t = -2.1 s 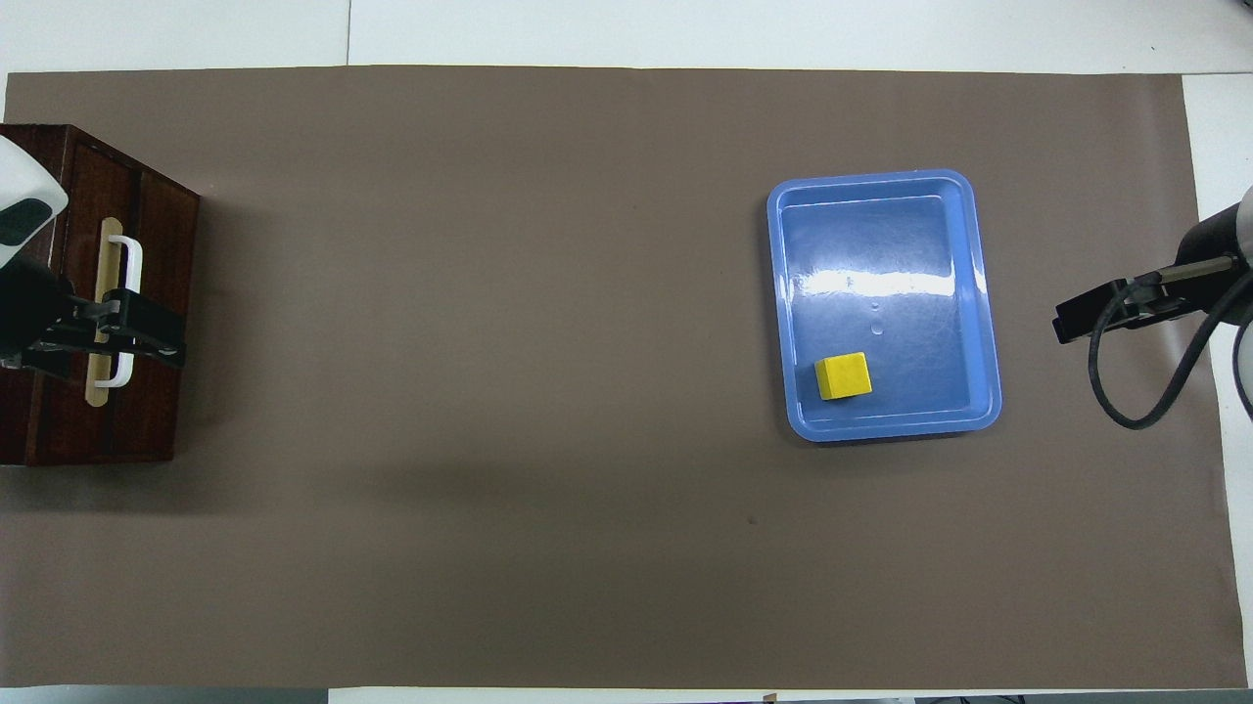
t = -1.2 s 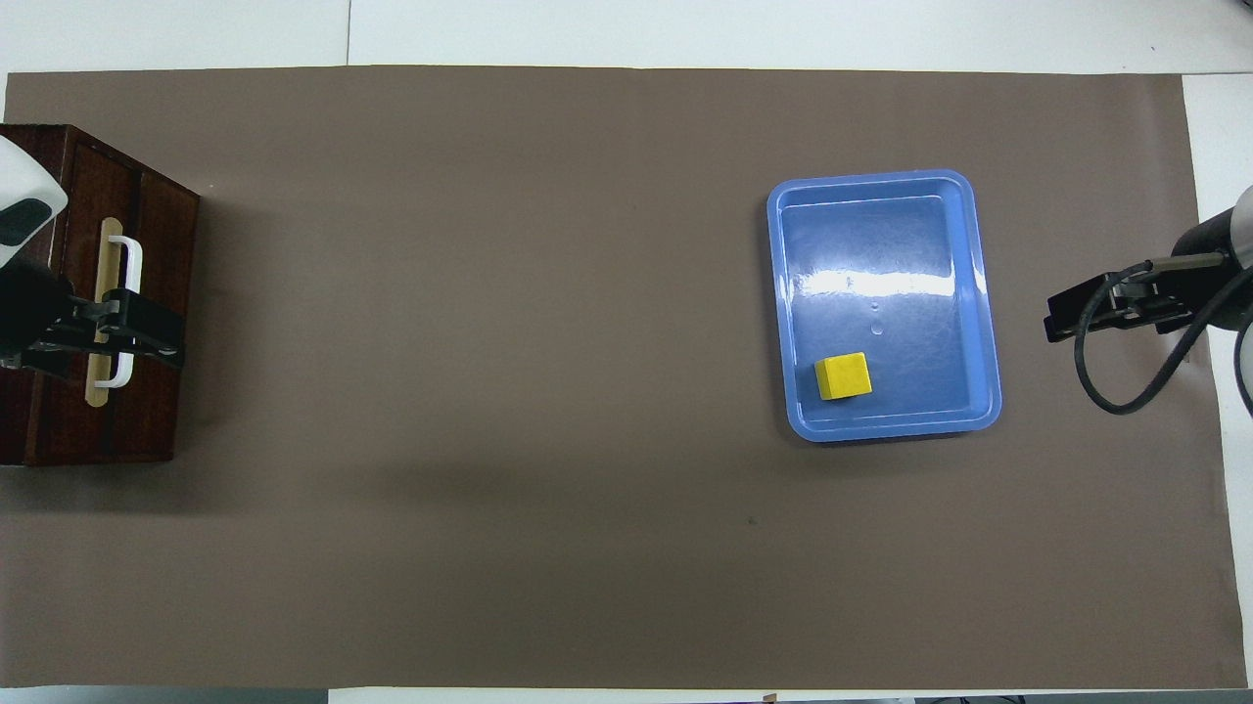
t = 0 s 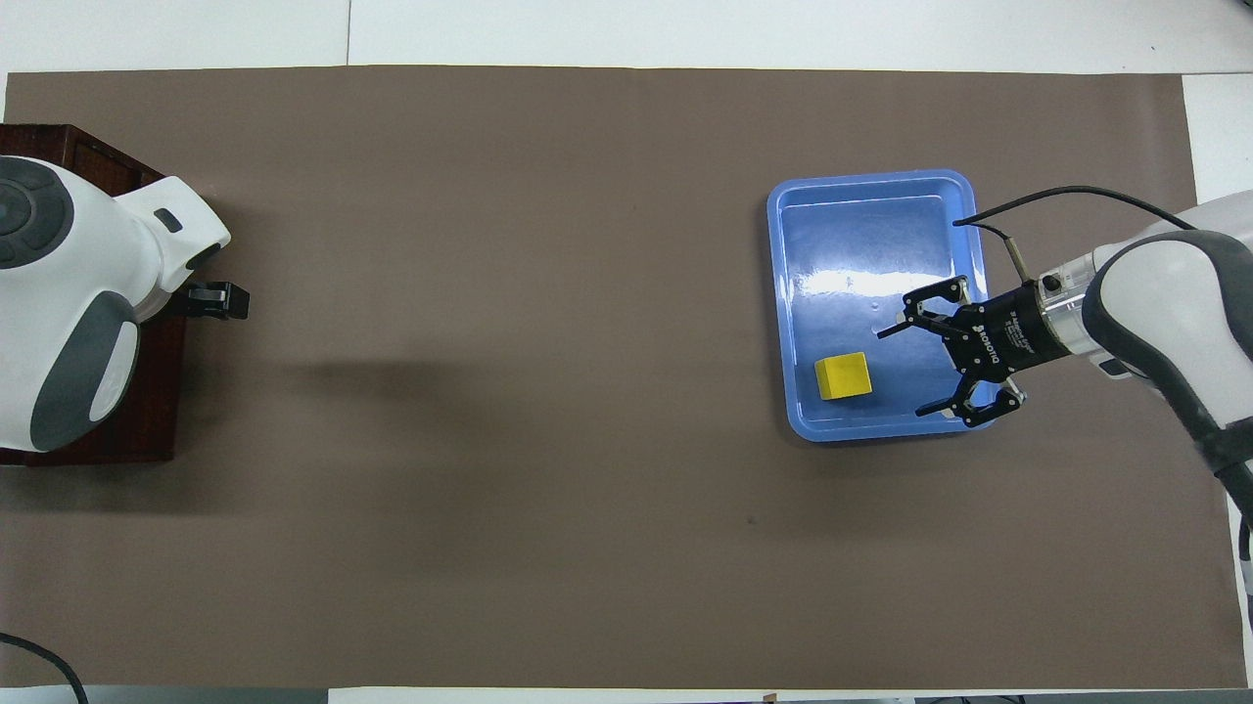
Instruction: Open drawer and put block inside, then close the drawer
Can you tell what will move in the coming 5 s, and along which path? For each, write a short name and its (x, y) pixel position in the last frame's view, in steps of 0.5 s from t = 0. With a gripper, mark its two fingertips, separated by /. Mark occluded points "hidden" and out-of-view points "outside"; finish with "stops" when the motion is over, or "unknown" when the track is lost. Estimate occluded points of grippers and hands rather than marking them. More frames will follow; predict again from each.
yellow block: (844, 375) (844, 375) (844, 375) (844, 375) (844, 375) (844, 377) (809, 332) (699, 299) (584, 297) (560, 297) (558, 298)
wooden drawer with white handle: (23, 303) (23, 303) (30, 303) (97, 301) (148, 303) stops
robot's left gripper: (219, 307)/(124, 300) (196, 293)/(105, 286) (212, 296)/(125, 288) (315, 288)/(231, 286) (353, 293)/(271, 294) (361, 269)/(277, 287) (376, 249)/(308, 305) (396, 218)/(373, 302) (477, 234)/(482, 319) (513, 260)/(522, 344) (535, 264)/(544, 345)
robot's right gripper: (917, 407)/(881, 337) (885, 396)/(859, 328) (873, 392)/(850, 324) (864, 402)/(841, 336) (862, 407)/(839, 342) (851, 395)/(837, 356) (846, 347)/(831, 305) (699, 313)/(687, 266) (576, 328)/(570, 278) (564, 324)/(560, 273) (562, 325)/(559, 274)

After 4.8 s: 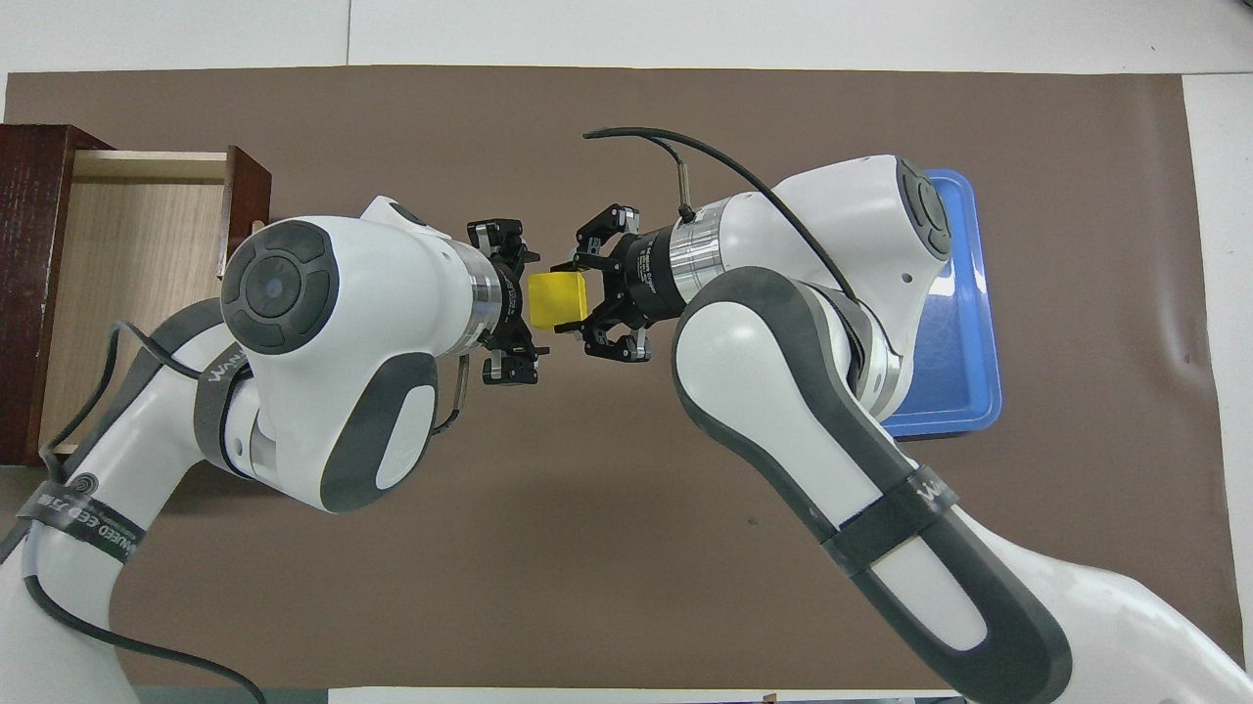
yellow block: (558, 297) (558, 299) (558, 301) (433, 275) (155, 261) (135, 305) (157, 309) (156, 309) (132, 311) (74, 311) hidden
wooden drawer with white handle: (155, 303) (155, 303) (155, 303) (155, 303) (155, 303) (155, 303) (155, 303) (154, 303) (131, 303) (75, 303) (55, 303)
robot's left gripper: (529, 258)/(538, 343) (539, 278)/(545, 327) (539, 278)/(545, 327) (418, 247)/(420, 298) (136, 237)/(141, 290) (124, 288)/(129, 335) (129, 247)/(133, 332) (258, 229)/(254, 312) (233, 240)/(227, 319) (136, 238)/(130, 319) (91, 245)/(79, 326)
robot's right gripper: (562, 325)/(558, 275) (562, 326)/(558, 276) (566, 330)/(561, 264) (597, 323)/(592, 235) (759, 311)/(728, 224) (948, 316)/(864, 280) (1094, 272)/(995, 288) (1172, 315)/(1064, 335) stops

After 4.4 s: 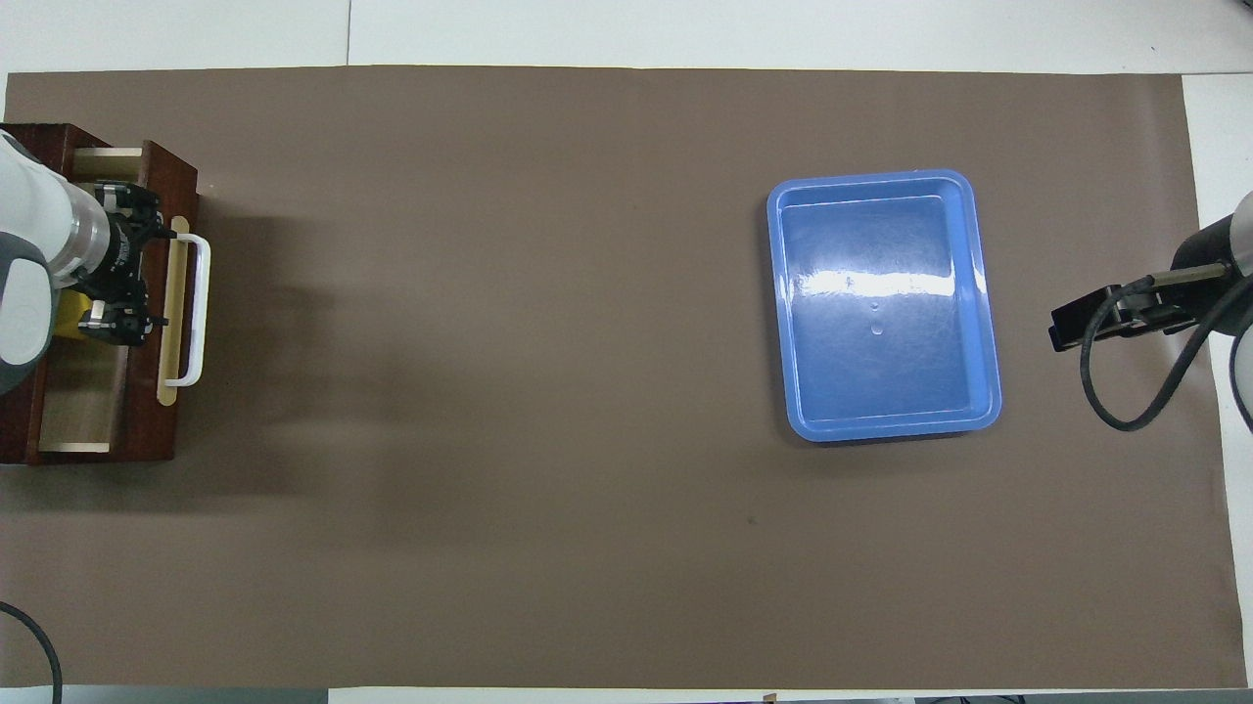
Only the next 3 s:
wooden drawer with white handle: (80, 303) (60, 303) (41, 303) (23, 303) stops
robot's left gripper: (162, 235)/(156, 316) (95, 245)/(84, 325) (100, 243)/(82, 323) (129, 260)/(67, 335) (164, 320)/(64, 362) (188, 326)/(85, 348) (179, 323)/(76, 342)

